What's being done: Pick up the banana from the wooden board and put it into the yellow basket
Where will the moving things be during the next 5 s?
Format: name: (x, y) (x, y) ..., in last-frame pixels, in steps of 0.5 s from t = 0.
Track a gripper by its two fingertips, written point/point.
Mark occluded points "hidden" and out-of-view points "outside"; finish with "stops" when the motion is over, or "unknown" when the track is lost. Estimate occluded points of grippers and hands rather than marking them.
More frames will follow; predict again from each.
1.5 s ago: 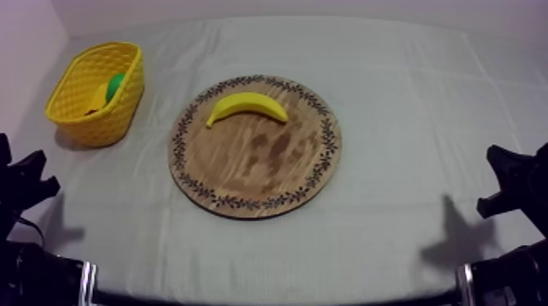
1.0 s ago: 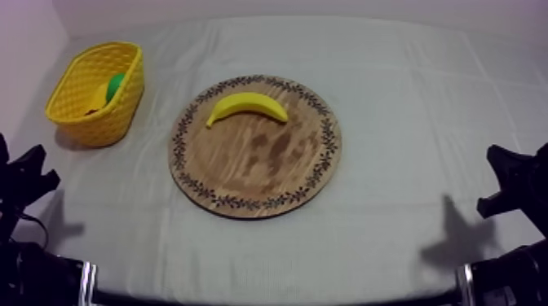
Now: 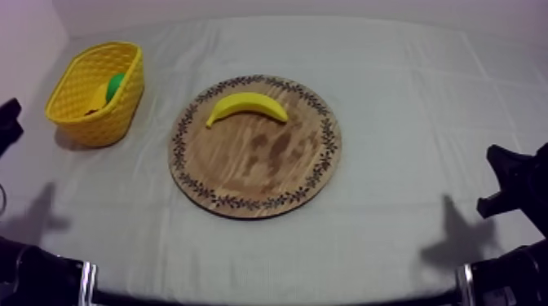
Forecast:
robot's left gripper: (15, 109)/(15, 109) (11, 12)/(11, 12) outside outside (189, 8)/(189, 8) (204, 41)/(204, 41) (207, 46)/(208, 48) (190, 40)/(205, 80) (197, 65)/(208, 106) (221, 83)/(233, 119) (238, 89)/(250, 121)

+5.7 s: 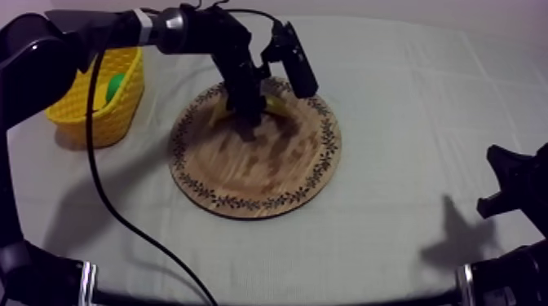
yellow banana: (249, 104) (246, 100) (242, 94) (196, 66) (141, 36) (101, 27) (61, 17) (64, 30) (73, 52) (74, 67) (91, 92)
robot's left gripper: (239, 89)/(251, 117) (241, 92)/(249, 113) (233, 85)/(240, 101) (197, 59)/(205, 75) (128, 30)/(139, 45) (69, 46)/(84, 56) (42, 17)/(59, 20) (49, 36)/(65, 38) (58, 61)/(73, 63) (57, 65)/(72, 67) (52, 69)/(83, 72)

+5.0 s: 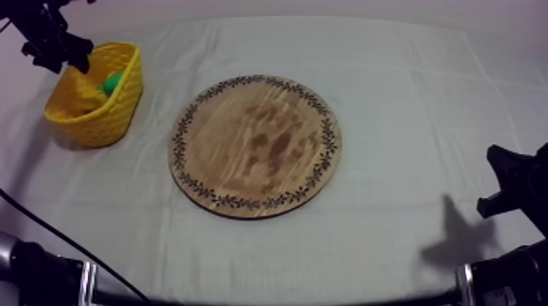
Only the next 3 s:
robot's left gripper: (52, 69)/(83, 72) (49, 48)/(70, 49) (28, 38)/(29, 38) (3, 73)/(3, 73) (18, 127)/(18, 127) (41, 151)/(41, 151) (44, 152)/(44, 152)

